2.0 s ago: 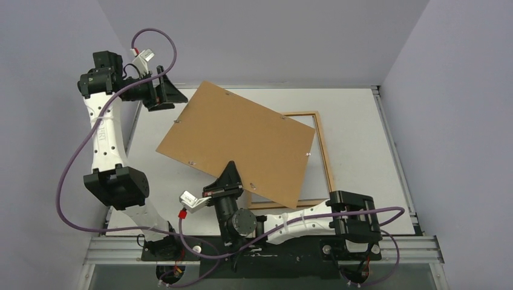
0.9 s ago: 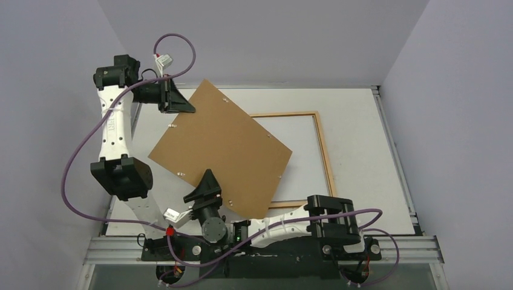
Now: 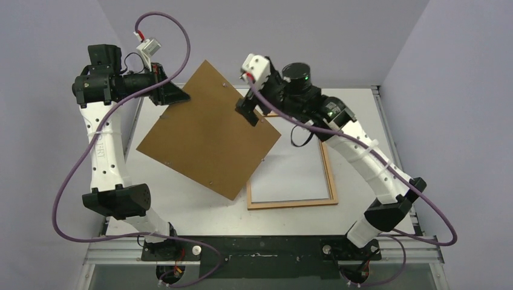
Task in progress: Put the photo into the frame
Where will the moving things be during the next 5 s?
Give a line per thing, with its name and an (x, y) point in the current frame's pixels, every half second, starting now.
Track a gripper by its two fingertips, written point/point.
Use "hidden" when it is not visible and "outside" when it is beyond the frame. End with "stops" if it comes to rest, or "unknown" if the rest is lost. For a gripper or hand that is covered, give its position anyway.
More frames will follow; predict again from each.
brown backing board: (213, 134) (216, 139) (214, 143) (214, 150) (220, 144) (256, 132) (292, 136) (290, 144) (287, 143) (285, 145) (284, 147)
robot's left gripper: (190, 95)/(190, 95) (194, 102)/(194, 102) (195, 103)/(195, 104) (187, 97)/(191, 99) (166, 93)/(180, 90) (165, 115)/(184, 112) (214, 143)/(231, 143) (216, 145)/(229, 146) (216, 147)/(227, 148) stops
robot's right gripper: (234, 110)/(251, 83) (247, 115)/(254, 97) (239, 128)/(239, 124) (236, 130)/(236, 129) (238, 120)/(238, 120) (292, 98)/(293, 99) (315, 113)/(316, 114) (310, 122)/(311, 123) (306, 121)/(307, 122) (305, 122)/(306, 123) (304, 126)/(305, 127)

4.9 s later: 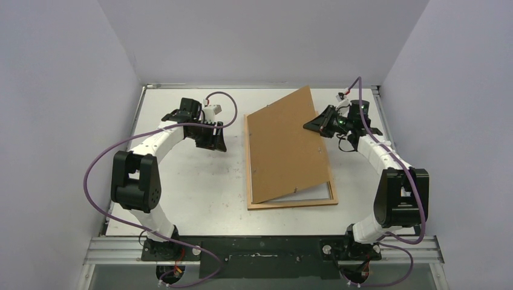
brown backing board: (284, 147) (283, 147) (283, 149) (282, 150) (281, 153) (280, 155) (280, 158) stops
robot's left gripper: (216, 148)/(226, 149) (216, 148)/(225, 150) (216, 149)/(225, 150) (216, 149)/(225, 150) (216, 149)/(225, 151) (215, 150)/(225, 151) (215, 150)/(225, 151) (215, 151)/(225, 152) (215, 151)/(225, 152) (218, 155)/(228, 156) (228, 162)/(237, 164)
robot's right gripper: (304, 126)/(305, 127) (304, 129)/(305, 130) (304, 131)/(305, 132) (305, 134)/(306, 136) (303, 145)/(313, 149) (297, 147)/(309, 149) (293, 150)/(313, 151) (296, 149)/(317, 148) (296, 145)/(317, 145) (264, 132)/(280, 131) (259, 114)/(272, 113)

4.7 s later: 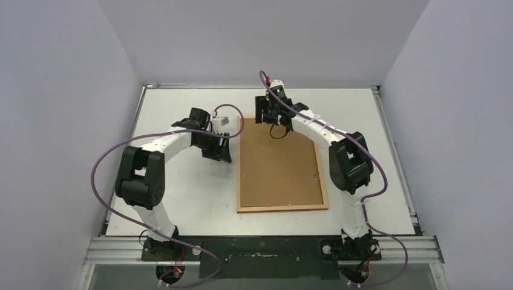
robot's left gripper: (221, 159)/(231, 161) (231, 163)/(240, 164) (232, 161)/(241, 163) (231, 161)/(240, 163) (229, 160)/(238, 162) (228, 159)/(237, 161) (223, 152)/(231, 152) (227, 147)/(236, 148) (231, 162)/(237, 163) (231, 164)/(235, 167) (230, 167)/(235, 169)
robot's right gripper: (258, 118)/(272, 117) (257, 112)/(268, 112) (259, 116)/(269, 117) (256, 114)/(266, 115) (254, 115)/(264, 116) (250, 117)/(260, 118) (248, 121)/(257, 122) (276, 118)/(293, 121) (305, 127)/(324, 135) (299, 135)/(318, 144) (277, 197)/(297, 203)

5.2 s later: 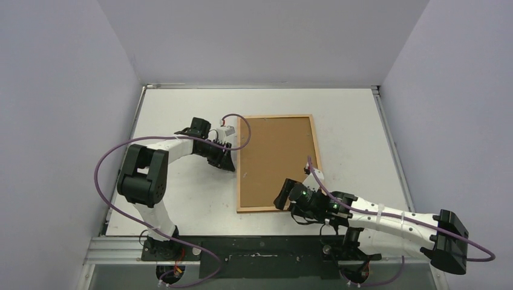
brown backing board: (280, 162) (280, 162) (280, 162) (280, 162) (280, 162) (280, 162) (280, 162) (280, 162) (279, 162) (277, 161) (270, 156)
wooden picture frame: (280, 162) (280, 162) (280, 162) (280, 162) (280, 162) (280, 162) (280, 162) (280, 162) (279, 162) (277, 161) (270, 156)
robot's left gripper: (230, 167)/(235, 169) (230, 167)/(235, 169) (230, 167)/(235, 169) (230, 167)/(235, 169) (230, 167)/(235, 169) (231, 168)/(235, 170) (231, 167)/(234, 169) (229, 147)/(235, 149) (227, 139)/(233, 139) (228, 169)/(231, 172) (232, 178)/(235, 182)
robot's right gripper: (276, 202)/(295, 208) (275, 195)/(293, 202) (274, 196)/(291, 204) (274, 197)/(291, 205) (274, 198)/(290, 206) (272, 196)/(288, 204) (271, 191)/(288, 198) (269, 139)/(289, 147) (306, 119)/(325, 129) (296, 119)/(311, 129) (267, 106)/(282, 114)

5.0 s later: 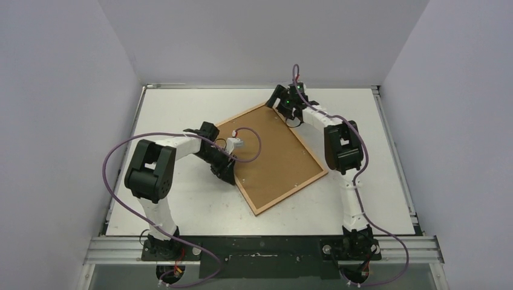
brown backing board: (269, 155) (261, 161) (260, 163) (260, 163) (259, 162) (257, 158) (258, 151) stops
wooden picture frame: (269, 155) (261, 161) (260, 163) (260, 163) (259, 162) (257, 158) (258, 151) stops
robot's left gripper: (232, 179)/(235, 183) (230, 171)/(234, 175) (196, 138)/(202, 139) (200, 141)/(203, 141) (202, 151)/(203, 152) (203, 171)/(204, 171) (207, 169)/(209, 170) (211, 160)/(214, 160) (210, 160)/(214, 160) (215, 162)/(218, 162) (210, 163)/(214, 164)
robot's right gripper: (265, 106)/(280, 114) (252, 113)/(269, 118) (289, 130)/(309, 138) (296, 175)/(315, 186) (292, 173)/(311, 183) (295, 148)/(313, 157) (290, 122)/(308, 130) (299, 137)/(318, 146) (310, 142)/(328, 151) stops

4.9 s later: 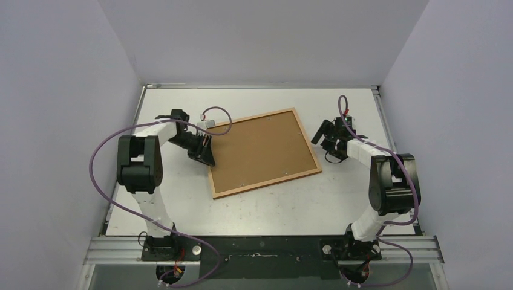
robot's left gripper: (211, 164)/(215, 164) (208, 165)/(213, 165) (211, 167)/(215, 168) (212, 168)/(216, 169) (216, 171)/(220, 172) (210, 159)/(214, 160) (210, 168)/(214, 168) (213, 168)/(217, 168) (215, 169)/(218, 169) (202, 165)/(207, 165) (205, 173)/(209, 173)
robot's right gripper: (313, 142)/(330, 153) (313, 144)/(330, 155) (312, 144)/(329, 155) (312, 143)/(328, 154) (312, 143)/(328, 154) (312, 142)/(328, 153) (311, 142)/(328, 153) (311, 142)/(327, 153) (311, 142)/(327, 153) (290, 133)/(310, 138) (239, 163)/(256, 154)

